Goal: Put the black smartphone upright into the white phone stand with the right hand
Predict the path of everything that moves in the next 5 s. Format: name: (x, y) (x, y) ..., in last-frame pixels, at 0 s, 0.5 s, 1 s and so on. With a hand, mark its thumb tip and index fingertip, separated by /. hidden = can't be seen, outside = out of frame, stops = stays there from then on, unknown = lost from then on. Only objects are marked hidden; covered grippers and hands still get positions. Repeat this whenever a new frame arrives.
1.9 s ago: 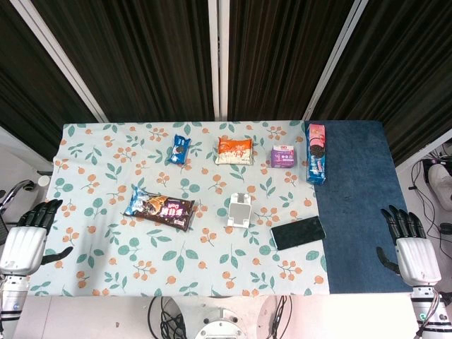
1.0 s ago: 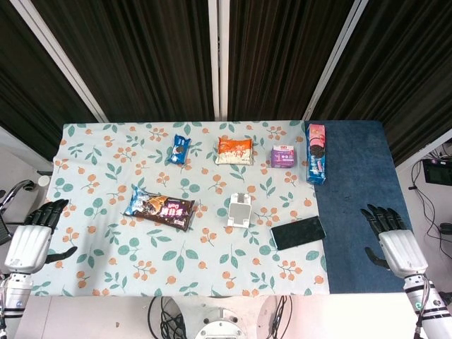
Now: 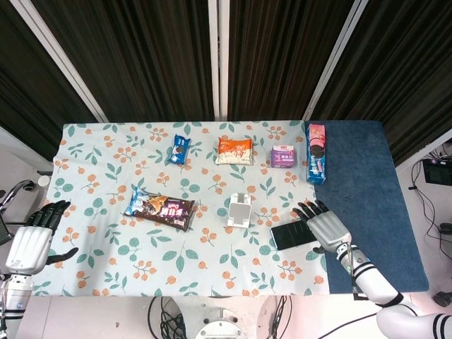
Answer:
black smartphone: (298, 233) (298, 233) (298, 233) (298, 233) (296, 234) (296, 232) (298, 225) (285, 199) (263, 188) (250, 192) (247, 196)
left robot hand: (78, 249)/(70, 202) (75, 249)/(67, 203) (75, 249)/(66, 204) (73, 250)/(64, 204) (73, 251)/(64, 205) (73, 251)/(65, 205) (72, 251)/(64, 205) (70, 251)/(61, 205) (68, 251)/(59, 205) (67, 251)/(57, 205) (65, 252)/(56, 206)
right robot hand: (314, 249)/(293, 209) (308, 249)/(288, 211) (306, 249)/(290, 217) (305, 248)/(289, 219) (303, 246)/(289, 219) (302, 244)/(289, 217) (302, 238)/(291, 211) (293, 211)/(279, 186) (277, 194)/(249, 182) (267, 195)/(232, 188) (267, 202)/(230, 191)

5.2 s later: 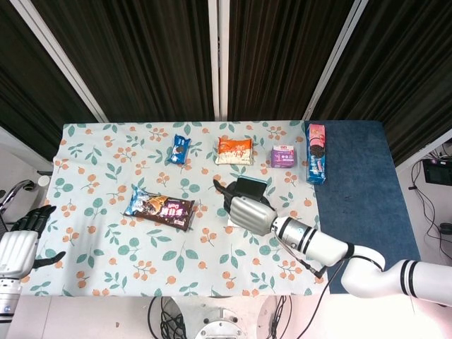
black smartphone: (246, 198) (243, 203) (239, 204) (237, 207) (238, 208) (240, 208) stops
right robot hand: (268, 206)/(229, 192) (263, 206)/(226, 196) (258, 206)/(223, 197) (255, 206)/(221, 200) (255, 207)/(222, 201) (256, 208)/(224, 202) (258, 208)/(225, 202) (258, 208)/(226, 201) (255, 207)/(220, 203) (257, 205)/(215, 204) (262, 205)/(233, 197)

